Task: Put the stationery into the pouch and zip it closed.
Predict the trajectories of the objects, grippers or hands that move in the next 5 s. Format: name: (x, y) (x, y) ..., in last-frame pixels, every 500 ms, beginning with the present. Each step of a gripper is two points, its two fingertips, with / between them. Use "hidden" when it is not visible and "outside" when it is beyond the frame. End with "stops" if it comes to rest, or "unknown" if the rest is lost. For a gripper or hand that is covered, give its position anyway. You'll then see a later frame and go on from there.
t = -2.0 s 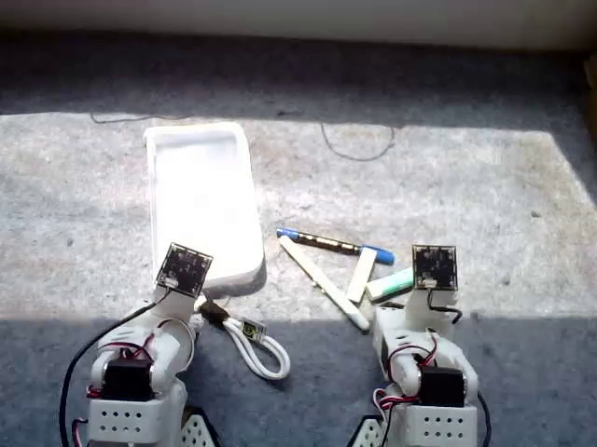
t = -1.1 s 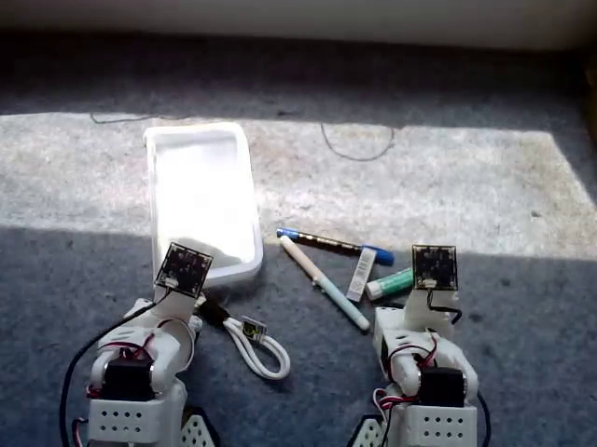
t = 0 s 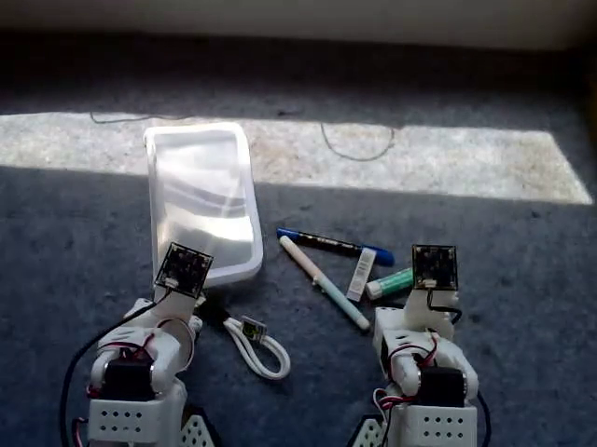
left gripper: (173, 315)/(181, 318) (172, 311)/(179, 314) (116, 314)/(123, 314) (104, 315)/(111, 315) stops
right gripper: (387, 306)/(396, 306) (387, 306)/(396, 306) (387, 306)/(396, 306) (394, 282)/(402, 282) (369, 269)/(378, 269) (334, 290)/(349, 283) (297, 319)/(319, 304) (267, 344)/(294, 322) (265, 348)/(288, 329) (272, 337)/(279, 332) (294, 304)/(301, 300)

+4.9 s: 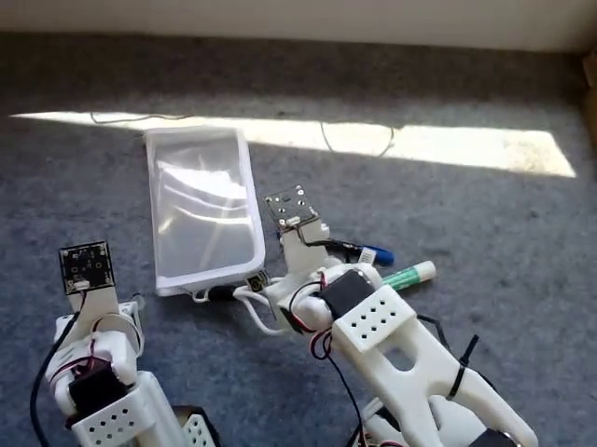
right gripper: (289, 305)/(296, 301) (315, 300)/(322, 295) (318, 314)/(325, 308) (315, 313)/(322, 308) (317, 326)/(323, 320) (312, 339)/(329, 322) (289, 339)/(315, 314) (262, 333)/(290, 307) (250, 325)/(275, 303) (249, 322)/(269, 304) (248, 318)/(263, 304)

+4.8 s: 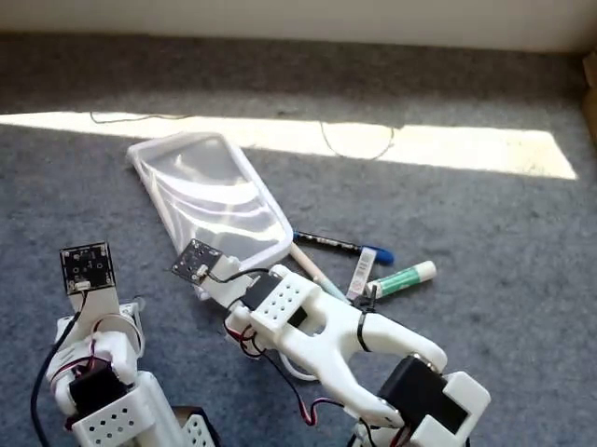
translucent zipper pouch: (213, 210) (213, 210) (213, 208) (214, 204) (215, 201) (215, 197) (211, 194) (204, 191) (201, 193) stops
left gripper: (109, 317)/(117, 316) (108, 316)/(115, 315) (113, 315)/(124, 314) (127, 312)/(146, 311) (141, 309)/(168, 309) (151, 304)/(183, 304) (158, 299)/(180, 299) (166, 298)/(173, 298) (164, 296)/(172, 296) (158, 294)/(166, 294) (155, 293)/(162, 293)
right gripper: (250, 321)/(268, 305) (244, 313)/(255, 303) (241, 307)/(248, 299) (242, 303)/(249, 296) (242, 300)/(250, 293) (243, 299)/(251, 291) (245, 300)/(252, 292) (251, 293)/(258, 285) (266, 276)/(274, 269) (288, 261)/(295, 254) (301, 252)/(308, 245)

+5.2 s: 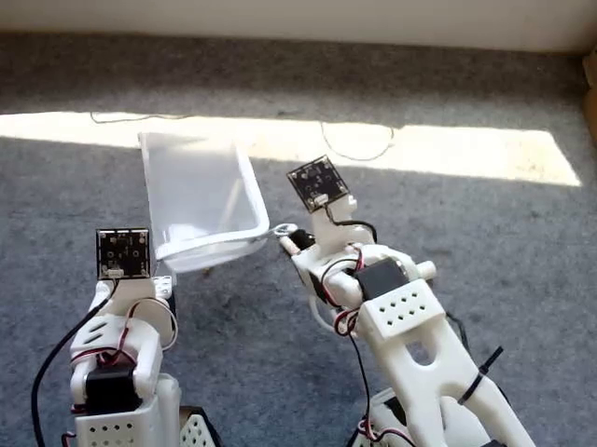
translucent zipper pouch: (203, 197) (213, 203) (210, 204) (196, 212) (189, 220) (172, 219) (167, 222) (155, 225) (138, 224) stops
left gripper: (154, 292)/(161, 292) (155, 288)/(162, 287) (150, 282)/(158, 281) (140, 281)/(147, 280) (131, 282)/(139, 281) (114, 269)/(121, 267) (105, 254)/(112, 252) (91, 249)/(99, 247) (77, 253)/(85, 250) stops
right gripper: (303, 250)/(311, 244) (292, 249)/(301, 242) (289, 251)/(299, 243) (294, 263)/(302, 256) (307, 257)/(315, 254) (310, 255)/(318, 252) (310, 255)/(318, 252) (307, 253)/(315, 249) (297, 238)/(310, 236) (273, 216)/(296, 216) (233, 198)/(265, 200)

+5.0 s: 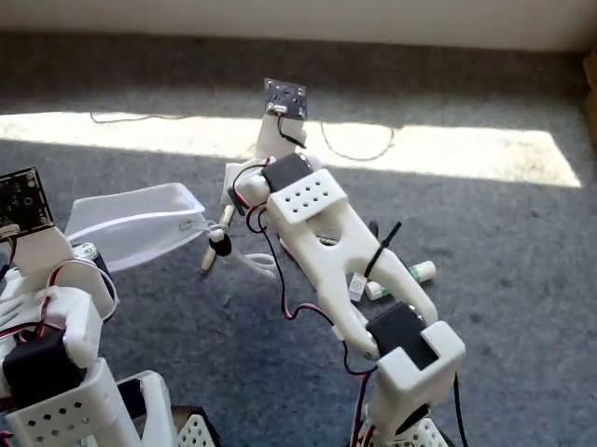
translucent zipper pouch: (138, 223) (138, 223) (138, 223) (138, 223) (138, 223) (138, 223) (140, 223) (158, 212) (173, 212) (186, 214) (191, 215)
beige pen: (224, 224) (224, 224) (224, 224) (226, 225) (232, 228) (247, 225) (265, 210) (290, 205) (308, 215) (322, 227) (315, 224)
pastel pink and blue pen: (325, 283) (325, 283) (325, 283) (325, 283) (325, 283) (325, 283) (325, 283) (328, 285) (336, 299) (344, 316) (347, 322)
left gripper: (77, 253)/(85, 250) (77, 253)/(85, 250) (77, 253)/(85, 250) (77, 253)/(85, 250) (77, 253)/(85, 250) (77, 253)/(85, 250) (80, 251)/(88, 248) (91, 239)/(98, 236) (104, 235)/(112, 232) (118, 234)/(126, 231) (124, 234)/(132, 231)
right gripper: (233, 198)/(265, 200) (224, 197)/(256, 200) (220, 199)/(248, 202) (226, 202)/(246, 205) (237, 199)/(250, 202) (248, 190)/(258, 192) (261, 175)/(272, 176) (289, 172)/(299, 172) (306, 180)/(316, 181) (319, 190)/(330, 191) (318, 194)/(328, 195)

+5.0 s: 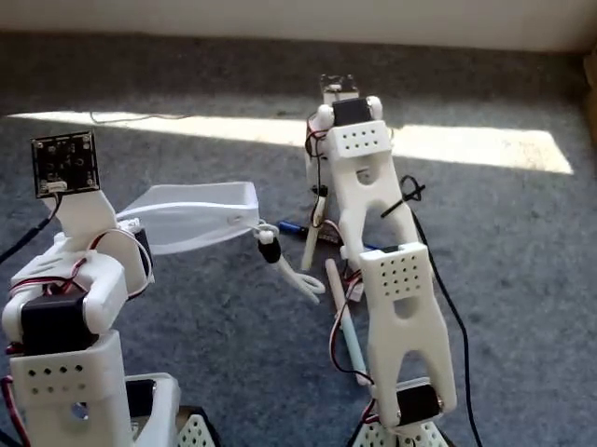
translucent zipper pouch: (191, 215) (192, 217) (192, 217) (192, 217) (199, 214) (206, 205) (213, 190) stops
beige pen: (315, 224) (318, 224) (332, 233) (332, 222) (341, 232) (353, 245) (364, 248) (334, 225) (287, 197) (259, 178) (252, 164)
left gripper: (124, 234)/(132, 231) (125, 236)/(132, 233) (125, 237)/(132, 234) (125, 237)/(132, 234) (131, 233)/(139, 231) (139, 218)/(147, 216) (145, 193)/(153, 192) stops
right gripper: (318, 194)/(328, 195) (320, 197)/(333, 198) (326, 197)/(338, 198) (326, 181)/(337, 181) (335, 181)/(346, 181) (346, 186)/(359, 186) (356, 187)/(370, 187) (322, 165)/(341, 161) (269, 140)/(292, 135) (240, 124)/(266, 117) (244, 120)/(272, 112)

